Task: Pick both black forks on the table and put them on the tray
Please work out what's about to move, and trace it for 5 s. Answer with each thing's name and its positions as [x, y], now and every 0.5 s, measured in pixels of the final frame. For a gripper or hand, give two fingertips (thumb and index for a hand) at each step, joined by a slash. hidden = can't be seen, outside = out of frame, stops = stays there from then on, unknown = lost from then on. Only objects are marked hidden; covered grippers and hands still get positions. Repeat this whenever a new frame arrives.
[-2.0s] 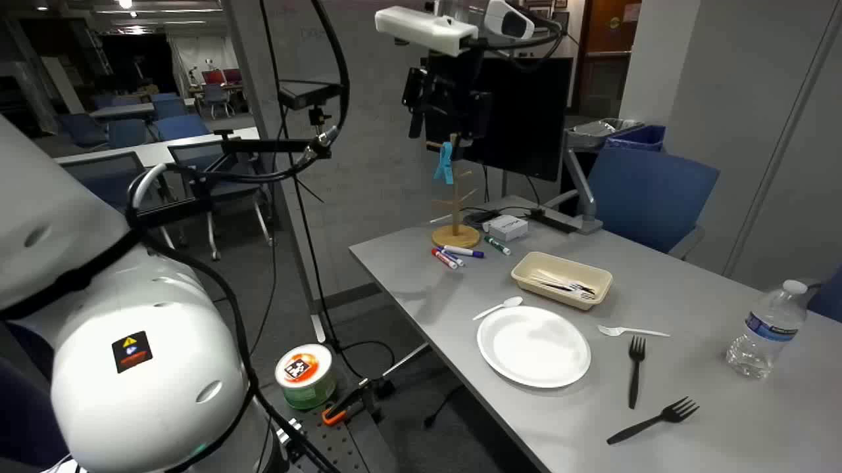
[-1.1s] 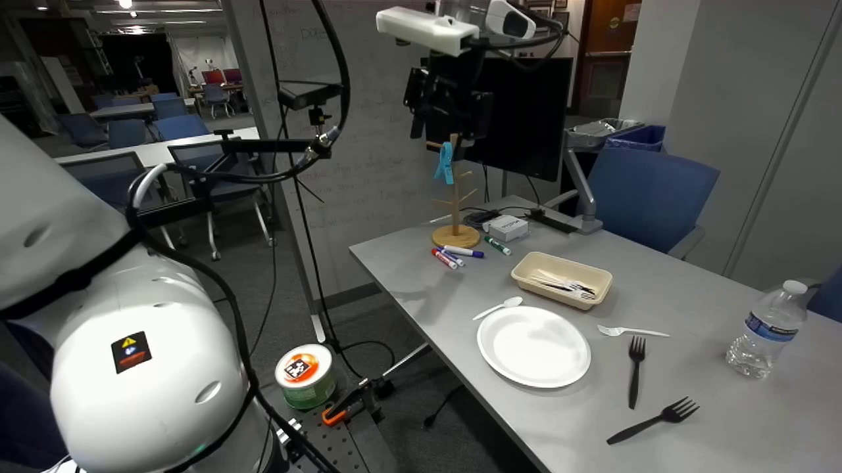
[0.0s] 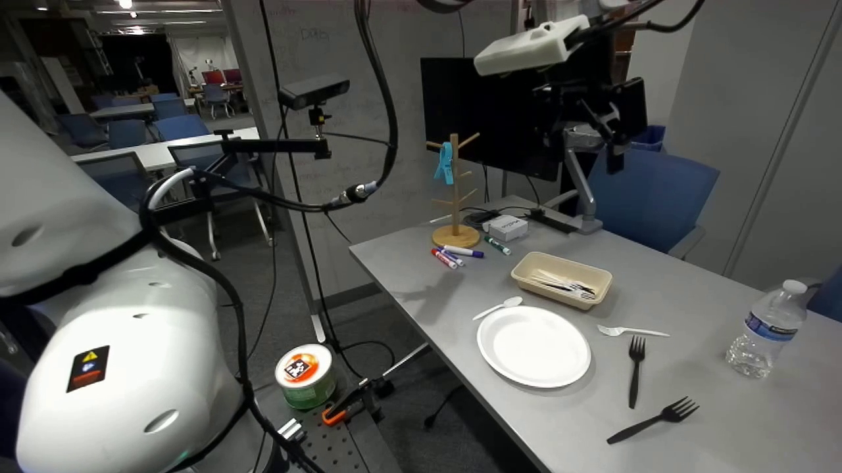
gripper: [617, 171]/[563, 163] [634, 188]/[582, 177] [633, 201]/[582, 188] [666, 247]/[604, 229] [710, 290]/[642, 264] [694, 350]/[633, 316] [685, 364]/[626, 329] [689, 377]/[629, 341] [707, 421]/[643, 381] [711, 437]/[646, 399] [711, 440]/[648, 405]

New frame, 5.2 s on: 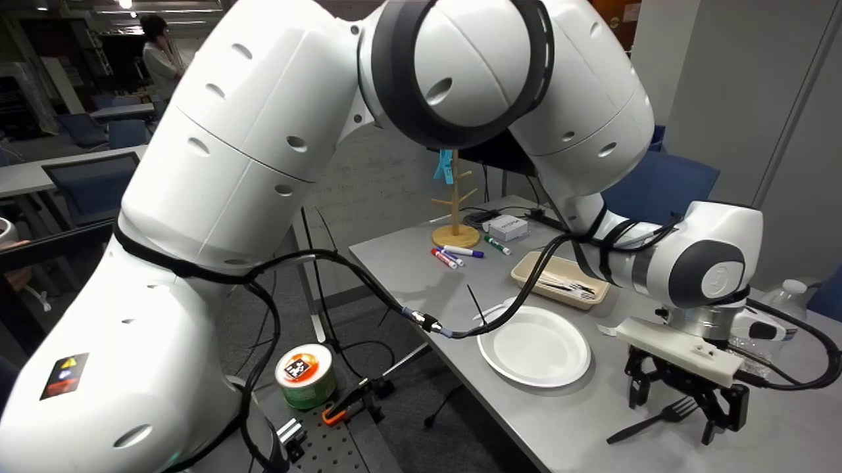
black plastic fork: [657, 419] [663, 427] [671, 436] [675, 426] [673, 402] [660, 354] [649, 325] [634, 310] [620, 297] [599, 278] [579, 258]
white VR controller: [5, 236] [6, 238] [5, 239] [3, 204] [5, 167] [29, 151] [65, 151] [90, 147] [66, 113] [81, 110] [99, 108]
human hand: [3, 234]/[26, 244] [3, 236]/[26, 247] [3, 238]/[25, 249] [2, 204]/[21, 213] [3, 167]/[29, 173] [21, 144]/[72, 155] [60, 142]/[108, 156] [89, 138]/[128, 155] [66, 104]/[108, 121] [80, 101]/[120, 122] [97, 100]/[134, 124]
gripper: [705, 442]/[644, 407] [694, 447]/[644, 417] [689, 441]/[672, 431] [688, 437]/[681, 433] [688, 400]/[681, 396] [669, 351]/[662, 348] [660, 322]/[655, 320] [643, 311]/[638, 308] [628, 299]/[623, 296] [607, 281]/[603, 279] [586, 259]/[583, 256]

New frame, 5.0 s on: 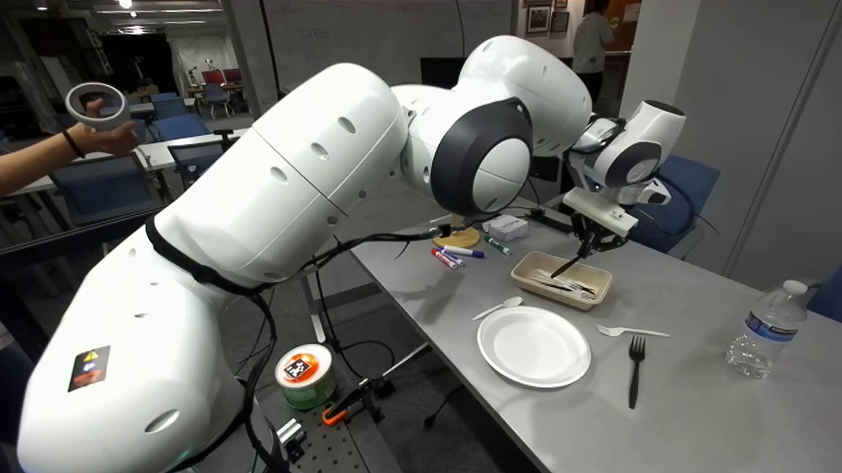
black plastic fork: [579, 258] [589, 260] [589, 273] stops
white VR controller: [99, 108] [107, 129] [97, 118] [86, 111] [53, 88] [22, 73] [5, 84] hidden hidden hidden hidden
human hand: [97, 100]/[134, 124] [107, 123]/[140, 145] [95, 112]/[132, 132] [84, 105]/[125, 125] [48, 80]/[98, 98] [16, 65]/[68, 79] [1, 83]/[38, 91] outside outside [0, 196]/[9, 205] [0, 183]/[23, 184]
gripper: [586, 259]/[583, 256] [599, 262]/[596, 259] [594, 275]/[591, 273] [591, 275]/[583, 268] [594, 283]/[570, 264] [591, 286]/[559, 265] [613, 285]/[574, 267] [650, 304]/[603, 286] [662, 343]/[609, 323] [678, 373]/[620, 357] [688, 383]/[629, 368]

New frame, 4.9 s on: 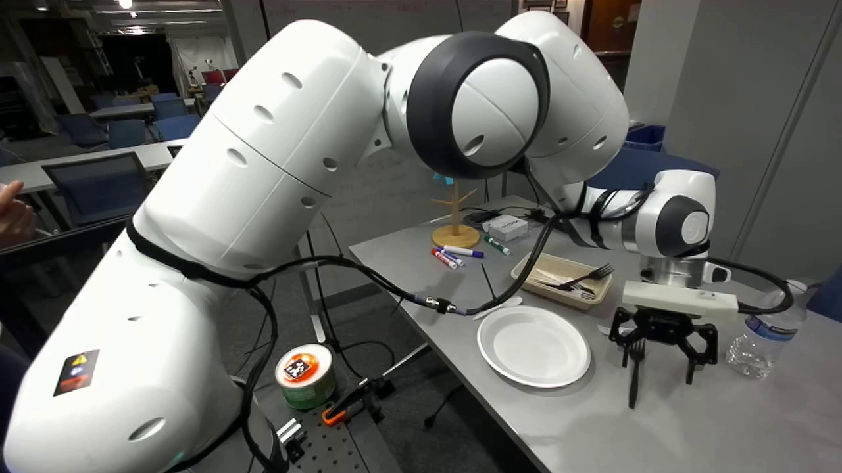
black plastic fork: [635, 369] [635, 369] [635, 369] [639, 370] [644, 372] [648, 373] [645, 359] [635, 328] [626, 304] [612, 291] [594, 282]
white VR controller: hidden [7, 187] [16, 193] [20, 195] [22, 195] [25, 194] [18, 146] [34, 118] [56, 109] [58, 90] [45, 81]
human hand: [0, 184]/[21, 184] [1, 180]/[36, 186] [13, 191]/[57, 191] [19, 194]/[65, 194] [23, 194]/[67, 196] [26, 193]/[70, 197] [15, 141]/[61, 148] [34, 111]/[78, 119] [61, 100]/[99, 105] [62, 81]/[97, 82] [47, 72]/[81, 68]
gripper: [687, 383]/[628, 368] [686, 381]/[628, 367] [675, 380]/[619, 366] [675, 379]/[621, 364] [667, 382]/[629, 370] [653, 376]/[647, 374] [652, 370]/[647, 368] [638, 330]/[633, 329] [632, 309]/[627, 308] [618, 295]/[614, 295] [594, 284]/[590, 284]

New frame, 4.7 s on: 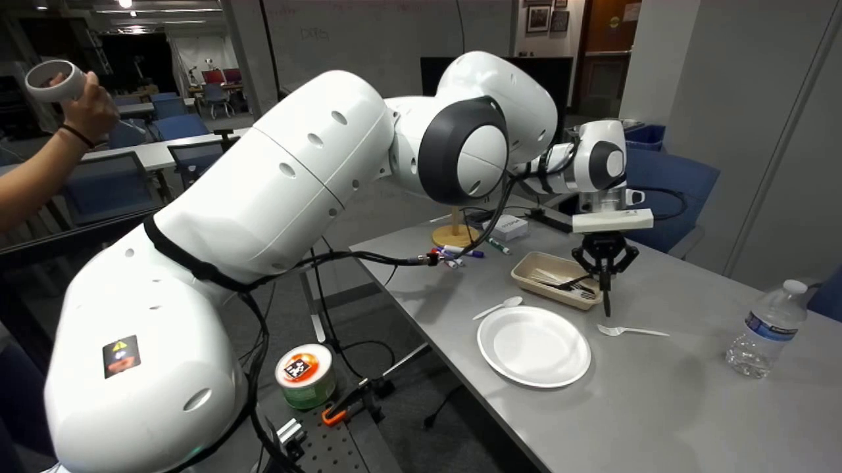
black plastic fork: [605, 286] [589, 279] [586, 279] [583, 281] stops
white VR controller: [57, 84] [39, 79] [22, 89] [11, 82] hidden hidden hidden hidden hidden hidden hidden
human hand: [61, 75]/[93, 75] [41, 70]/[75, 65] [22, 82]/[59, 73] [7, 76]/[43, 65] [1, 58]/[22, 51] [0, 53]/[7, 50] outside outside outside outside outside
gripper: [609, 290]/[605, 290] [592, 282]/[588, 282] [591, 271]/[588, 271] [588, 280]/[578, 282] [594, 277]/[563, 283] [594, 271]/[555, 274] [599, 289]/[555, 287] [606, 333]/[558, 325] [593, 339]/[546, 336] [575, 305]/[531, 312] [578, 296]/[533, 305]

